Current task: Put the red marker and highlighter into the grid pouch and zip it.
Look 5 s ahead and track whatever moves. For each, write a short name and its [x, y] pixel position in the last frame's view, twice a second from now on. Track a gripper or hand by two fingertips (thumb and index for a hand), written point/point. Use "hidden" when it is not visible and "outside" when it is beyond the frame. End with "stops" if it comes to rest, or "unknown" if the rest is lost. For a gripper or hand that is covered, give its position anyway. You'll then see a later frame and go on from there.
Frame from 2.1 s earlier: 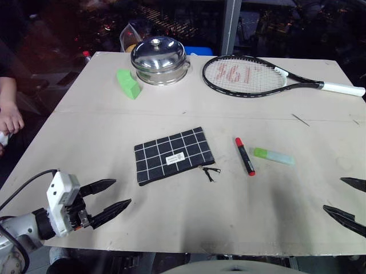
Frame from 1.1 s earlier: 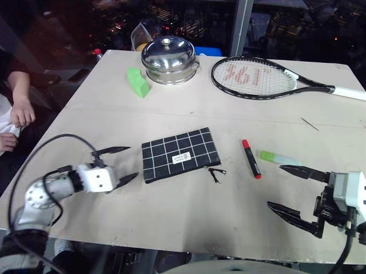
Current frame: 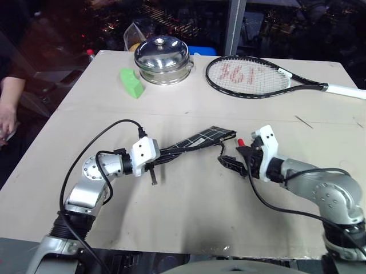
black grid pouch: [196, 145] [201, 140] [204, 135] [208, 132] [211, 139] [217, 140] [223, 138] [224, 137] [222, 139] [220, 138] [218, 138]
plastic water bottle with red cap: [95, 63] [93, 64] [92, 64] [91, 64] [91, 64] [91, 64] [91, 64] [91, 63] [84, 68] [49, 92] [15, 116]
left gripper: [181, 150]/[182, 154] [185, 148]/[186, 151] [188, 144]/[189, 148] [190, 141]/[191, 145] [193, 140]/[194, 143] [198, 137]/[200, 141] [204, 136]/[205, 139] [206, 138]/[207, 141] stops
right gripper: [236, 148]/[218, 158] [223, 146]/[210, 152] [217, 147]/[211, 151] [213, 147]/[212, 149] [211, 145]/[209, 148] [202, 145]/[200, 147] [202, 144]/[200, 146] [217, 142]/[213, 146] [231, 133]/[228, 136] [223, 135]/[221, 138] [215, 136]/[213, 140]
hand on the right: [0, 130]/[4, 136] [0, 132]/[0, 138] [0, 132]/[0, 138] [0, 131]/[0, 138] [0, 131]/[0, 137] [0, 128]/[2, 134] [15, 111]/[20, 118] [53, 79]/[58, 86] [79, 59]/[83, 65] outside outside

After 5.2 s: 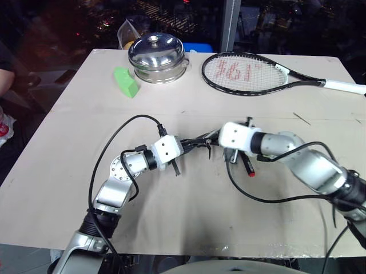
black grid pouch: [217, 138] [209, 136] [202, 128] [199, 123] [201, 125] [206, 128] [212, 131] [207, 133] [209, 132] [214, 132] [218, 132]
red marker: [245, 156] [245, 156] [245, 156] [242, 156] [237, 142] [227, 133] [214, 132] [208, 132] [209, 131] [213, 129] hidden
green highlighter: [274, 156] [274, 156] hidden [274, 156] [274, 156] [275, 157] [276, 157] [274, 158] [260, 147] [242, 132] hidden
plastic water bottle with red cap: [2, 126] [7, 124] hidden hidden hidden hidden hidden hidden [9, 120] [10, 119] [18, 98]
left gripper: [204, 140]/[205, 143] [196, 137]/[197, 141] [185, 131]/[187, 135] [180, 128]/[182, 131] [182, 130]/[184, 133] [187, 133]/[188, 137] [193, 136]/[194, 140] [190, 138]/[191, 141] [190, 138]/[192, 141] [198, 136]/[199, 140] [203, 135]/[204, 138]
right gripper: [212, 137]/[210, 140] [210, 129]/[209, 146] [233, 140]/[222, 160] [246, 156]/[237, 165] [246, 143]/[243, 149] [238, 125]/[235, 139] [224, 112]/[220, 139] [258, 137]/[257, 154] [263, 143]/[260, 153] [232, 124]/[231, 140] [221, 126]/[217, 147]
hand on the right: outside [0, 121]/[3, 126] outside outside outside outside outside outside [3, 127]/[9, 121] [3, 132]/[10, 127] [9, 103]/[15, 97]

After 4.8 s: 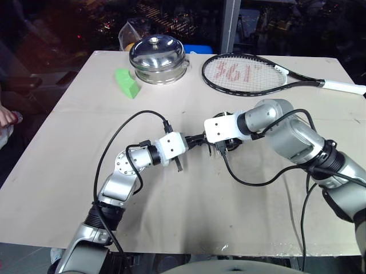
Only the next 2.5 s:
black grid pouch: [217, 134] [218, 129] [218, 127] [218, 126] [216, 134] [213, 142]
plastic water bottle with red cap: [8, 116] [33, 69] [68, 62] [77, 62] stops
left gripper: [204, 135]/[205, 139] [200, 134]/[201, 138] [200, 130]/[201, 134] [201, 131]/[202, 134] [193, 137]/[197, 148] [178, 143]/[186, 166]
right gripper: [210, 121]/[210, 144] [237, 132]/[228, 152] [210, 142]/[204, 151] [224, 129]/[222, 133] [270, 136]/[262, 146] [288, 154]/[268, 172]
hand on the right: [1, 126]/[7, 124] [22, 70]/[27, 56] [65, 63]/[69, 55] [51, 79]/[54, 78] [7, 114]/[11, 120] [0, 130]/[2, 136]

